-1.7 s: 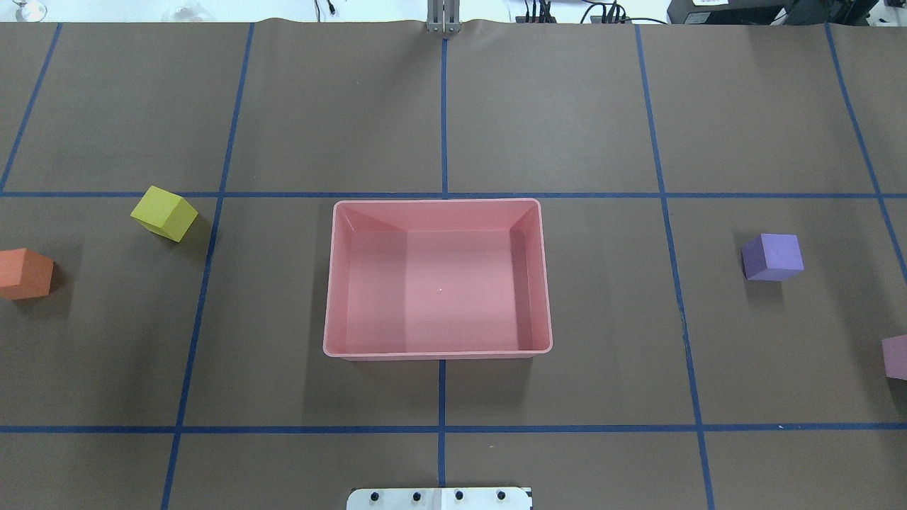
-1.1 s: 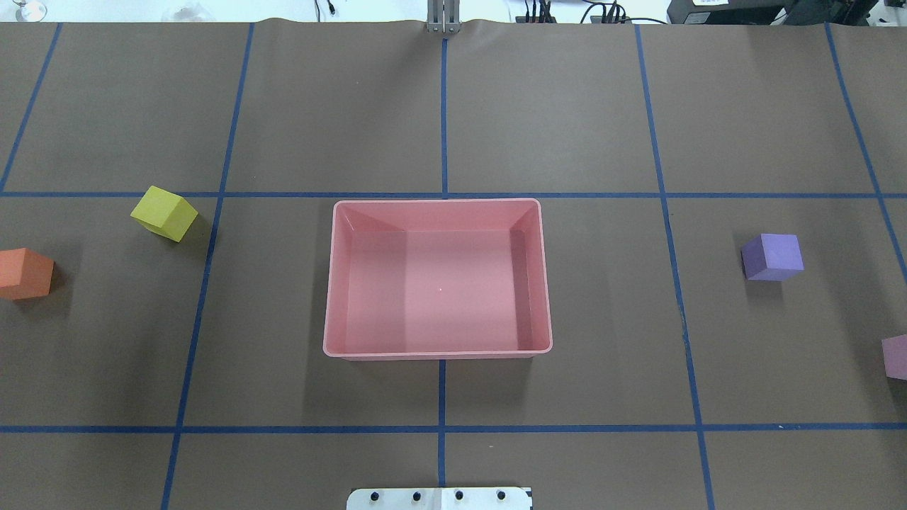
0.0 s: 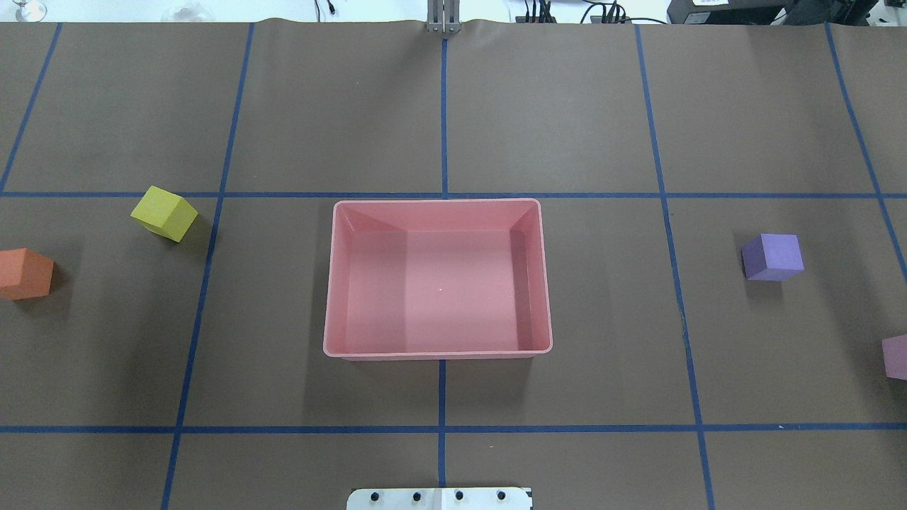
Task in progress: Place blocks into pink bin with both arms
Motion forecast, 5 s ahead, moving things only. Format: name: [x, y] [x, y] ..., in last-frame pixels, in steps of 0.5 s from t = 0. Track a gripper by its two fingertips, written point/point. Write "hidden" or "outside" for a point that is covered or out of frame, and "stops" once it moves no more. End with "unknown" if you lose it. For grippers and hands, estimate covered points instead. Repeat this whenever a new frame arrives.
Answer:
orange block: [23, 273] [23, 273] [23, 273] [23, 274] [22, 275] [20, 280] [23, 261] [63, 215] [128, 169] [150, 160] [172, 151]
robot's left gripper: outside outside outside/[14, 234] outside/[27, 246] outside/[43, 266] outside/[30, 282] outside/[31, 266] [44, 218]/[79, 215] [118, 172]/[151, 159] [159, 154]/[191, 136] [164, 156]/[196, 138]
robot's right gripper: outside outside outside outside outside outside outside [889, 200]/outside [812, 227]/[863, 225] [782, 255]/[830, 249] [768, 261]/[815, 254]

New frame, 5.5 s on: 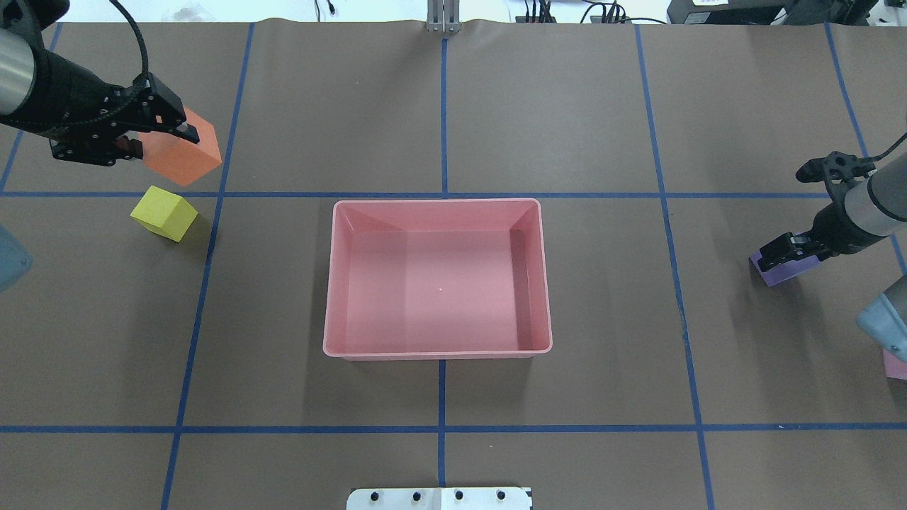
orange block: [180, 147] [202, 156] [262, 174] [365, 220] [423, 259] [458, 291] [469, 302] stops
purple block: [782, 261] [782, 261] [774, 255] [792, 221] [786, 178] [767, 131] [699, 128] [609, 144] [528, 182] [469, 221] [446, 244]
robot's left gripper: [164, 156]/[196, 137] [182, 164]/[214, 146] [248, 183]/[278, 159] [356, 233]/[384, 206] [415, 258]/[442, 234] [410, 285]/[461, 248] [342, 244]/[406, 225] [228, 143]/[294, 148] [174, 123]/[232, 138] [157, 150]/[206, 165] [138, 170]/[185, 184]
robot's right gripper: [762, 266]/[809, 259] [753, 266]/[798, 259] [757, 260]/[788, 255] [774, 225]/[804, 223] [777, 186]/[807, 188] [755, 132]/[784, 142] [687, 94]/[718, 113] [596, 126]/[630, 145] [488, 182]/[525, 196] [440, 215]/[478, 227] [417, 247]/[455, 256]

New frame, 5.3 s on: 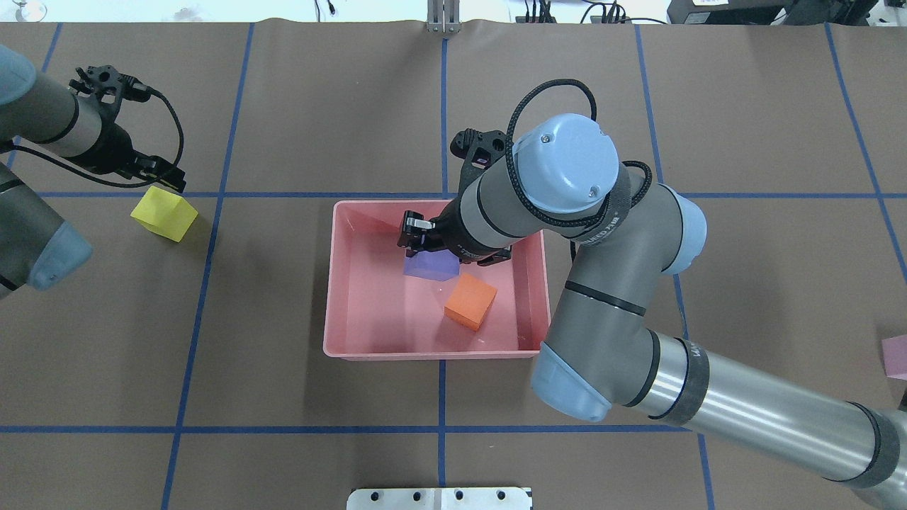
purple block: [432, 258] [431, 272] [431, 282] stops
yellow block: [164, 214] [164, 214] [164, 214] [164, 214] [166, 215] [167, 217] [176, 213] [206, 202] [252, 187] [298, 171] [342, 203]
robot's left gripper: [135, 174]/[182, 188] [135, 179]/[180, 191] [138, 179]/[184, 189] [139, 181]/[185, 190] [150, 201]/[195, 210] [155, 213]/[200, 222] [164, 216]/[193, 220] [178, 204]/[207, 203] [217, 175]/[249, 169] [276, 165]/[313, 154] [333, 207]/[370, 195]
robot's right gripper: [411, 251]/[449, 260] [405, 251]/[445, 260] [388, 242]/[447, 260] [386, 242]/[445, 260] [398, 216]/[457, 236] [486, 157]/[548, 176] [634, 159]/[698, 161] [780, 206]/[842, 192] [885, 260]/outside outside outside

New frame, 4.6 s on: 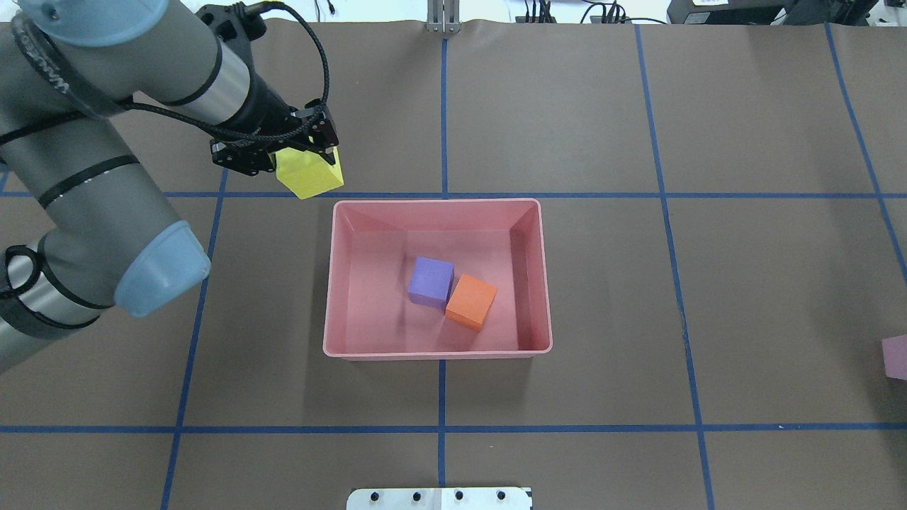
yellow block: [309, 167] [352, 214] [376, 243] [384, 253] [395, 263] [398, 276] [404, 297] [410, 319] [411, 325] stops
pink block: [901, 357] [901, 357] [901, 357] [901, 357] [901, 357] [901, 357] [901, 357] [901, 357] [891, 315] [876, 258] [836, 193]
robot's left gripper: [292, 172]/[329, 160] [341, 218]/[378, 205] [360, 243]/[397, 231] [369, 255]/[405, 243] [378, 266]/[415, 254] [381, 277]/[417, 266] [387, 288]/[423, 279] [380, 295]/[432, 282] [377, 296]/[437, 281] [361, 271]/[424, 258] [266, 207]/[329, 209]
robot's right gripper: outside outside outside outside outside outside outside outside outside [901, 304]/outside [842, 187]/[871, 194]

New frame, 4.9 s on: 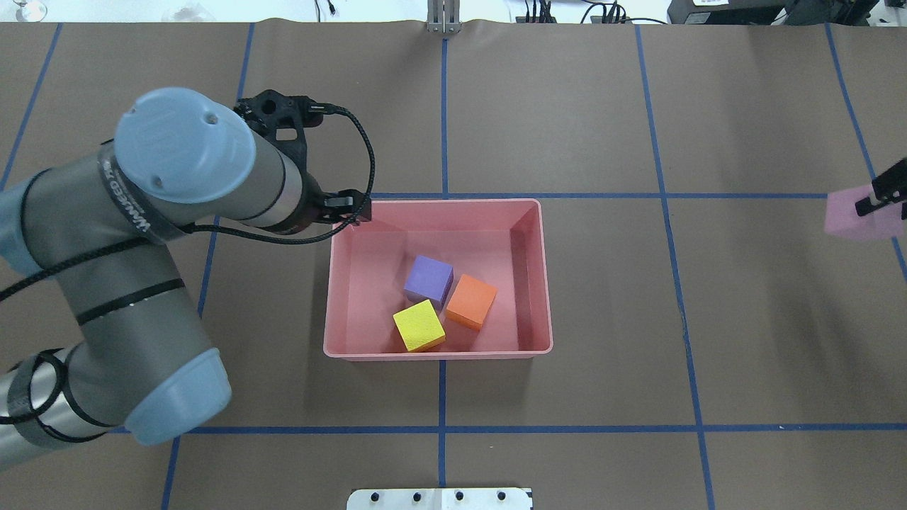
pink block: [864, 213] [725, 119] [577, 148] [475, 189] [427, 227] [378, 264] [367, 269] stops
robot's left gripper: [293, 221]/[357, 219] [155, 166]/[216, 184] [72, 137]/[129, 156] [6, 110]/[62, 135] outside/[44, 136] outside/[36, 143] outside/[14, 153] outside outside outside outside
robot's right gripper: [861, 214]/[891, 220] [725, 107]/[757, 119] [559, 118]/[594, 131] [425, 217]/[460, 224] [358, 257]/[393, 262] [342, 261]/[384, 268] [358, 235]/[424, 247] [540, 186]/[608, 186] [744, 167]/[805, 157] [886, 171]/outside outside

